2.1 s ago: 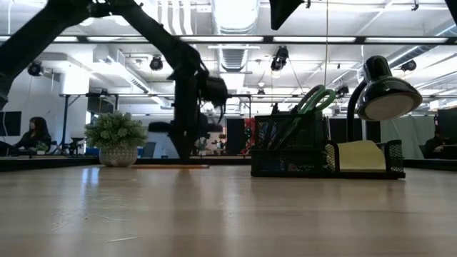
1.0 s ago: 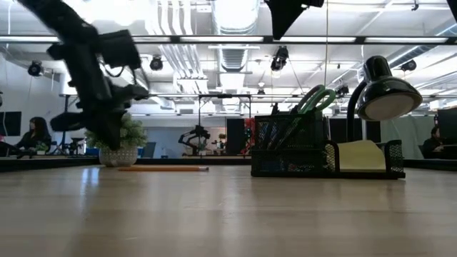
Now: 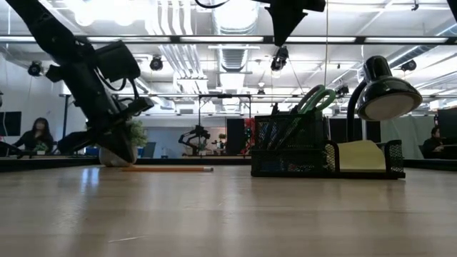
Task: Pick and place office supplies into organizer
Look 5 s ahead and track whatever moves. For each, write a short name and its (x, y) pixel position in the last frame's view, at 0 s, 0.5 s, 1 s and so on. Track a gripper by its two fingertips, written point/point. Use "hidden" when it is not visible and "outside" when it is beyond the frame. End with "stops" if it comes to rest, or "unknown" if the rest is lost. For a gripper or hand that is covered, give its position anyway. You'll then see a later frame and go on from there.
robot's left gripper: (132, 162)/(132, 162) (116, 162)/(116, 162) (118, 165)/(118, 165) (121, 170)/(121, 170) stops
robot's right gripper: (280, 45)/(280, 45) (280, 45)/(280, 45) (279, 45)/(279, 45) (279, 45)/(280, 45) (234, 65)/(236, 67) (212, 124)/(213, 125) (209, 144)/(211, 143) (213, 153)/(214, 151) (211, 157)/(213, 155) stops

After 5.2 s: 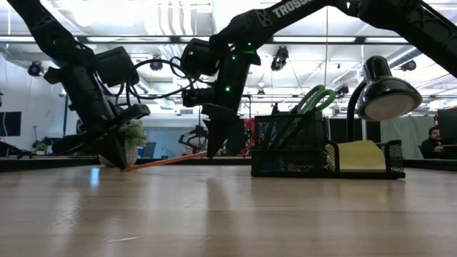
orange pencil: (169, 161) (179, 150) (194, 132) (229, 80) (256, 55) (298, 69) (320, 84) (318, 88) (310, 100) (302, 112) (298, 117)
robot's left gripper: (121, 172)/(121, 172) (127, 158)/(127, 158) (118, 144)/(118, 144) (119, 140)/(119, 140) (120, 139)/(120, 139) (118, 141)/(118, 141) (122, 138)/(122, 138) stops
robot's right gripper: (209, 157)/(209, 156) (210, 157)/(210, 156) (229, 122)/(230, 122) (272, 68)/(271, 68) (294, 46)/(292, 45) (335, 38)/(334, 37) (353, 54)/(351, 53) (355, 64)/(353, 63) (350, 72)/(348, 71) (349, 75)/(333, 68) (329, 44)/(313, 31)

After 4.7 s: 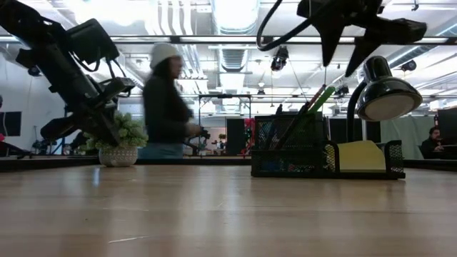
robot's left gripper: (119, 143)/(119, 143) (94, 135)/(94, 135) outside outside outside outside outside outside outside outside (161, 18)/(161, 17)
robot's right gripper: (348, 75)/(329, 66) (327, 25)/(322, 24) (341, 24)/(351, 32) (350, 30)/(360, 37) (351, 29)/(360, 36) (351, 29)/(359, 36) (351, 29)/(359, 37) (348, 30)/(356, 37) (349, 30)/(356, 37) (348, 29)/(355, 35) (349, 1)/(360, 12)

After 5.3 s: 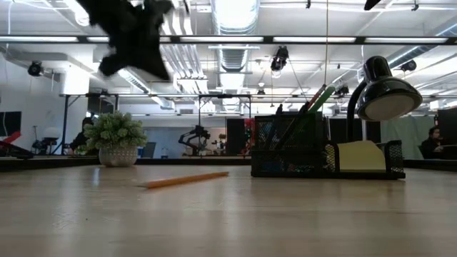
orange pencil: (184, 179) (216, 181) (217, 181) (214, 181) (169, 178) (142, 176) (141, 177) (146, 176) (151, 176) stops
robot's left gripper: (172, 71)/(172, 71) (203, 137)/(216, 128) (219, 176)/(243, 167) (232, 180)/(245, 177) (211, 172)/(217, 173) (198, 178)/(203, 178) (200, 183)/(201, 183) (214, 165)/(214, 165) (218, 119)/(218, 119) (116, 130)/(120, 129) (87, 149)/(87, 149)
robot's right gripper: outside/(367, 9) (357, 8)/(371, 19) (359, 6)/(373, 17) (359, 6)/(373, 17) (359, 6)/(372, 17) (359, 10)/(372, 20) (360, 12)/(372, 22) (359, 12)/(371, 22) (359, 13)/(371, 22) (373, 10)/(387, 21) (351, 18)/(362, 28)

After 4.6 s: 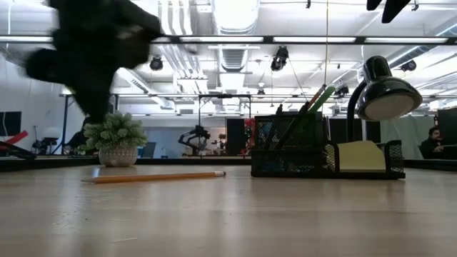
orange pencil: (154, 177) (154, 177) (154, 177) (154, 177) (159, 171) (162, 167) stops
robot's left gripper: (106, 123)/(108, 122) (92, 151)/(92, 151) (86, 178)/(86, 178) (81, 171)/(81, 171) (86, 179)/(86, 179) (90, 184)/(90, 184) (87, 188)/(87, 188) stops
robot's right gripper: (373, 12)/(386, 22) (349, 19)/(360, 29) (344, 20)/(354, 29) (344, 20)/(354, 28) (345, 20)/(353, 28) outside/(334, 5) (277, 38)/(271, 46) (249, 93)/(237, 96) (225, 129)/(216, 128) (226, 148)/(219, 146) (225, 155)/(217, 152)

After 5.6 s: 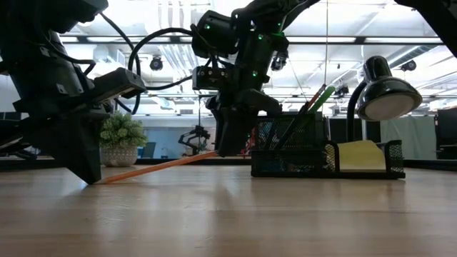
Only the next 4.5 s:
orange pencil: (161, 167) (160, 167) (160, 167) (161, 165) (160, 161) (179, 130) (219, 63) (294, 78) (336, 103) (303, 82)
robot's left gripper: (90, 189)/(90, 189) (90, 189)/(90, 189) (90, 189)/(90, 189) (91, 189)/(91, 189) (90, 177)/(90, 177) (103, 127)/(103, 127) (97, 122)/(97, 122) (95, 128)/(95, 128) (94, 135)/(94, 135) (93, 136)/(93, 136)
robot's right gripper: (221, 154)/(217, 153) (228, 164)/(223, 162) (222, 156)/(217, 154) (221, 155)/(218, 154) (221, 155)/(220, 155) (233, 122)/(233, 122) (285, 46)/(285, 46) (331, 62)/(331, 62) (378, 77)/(378, 77) (341, 59)/(341, 59)

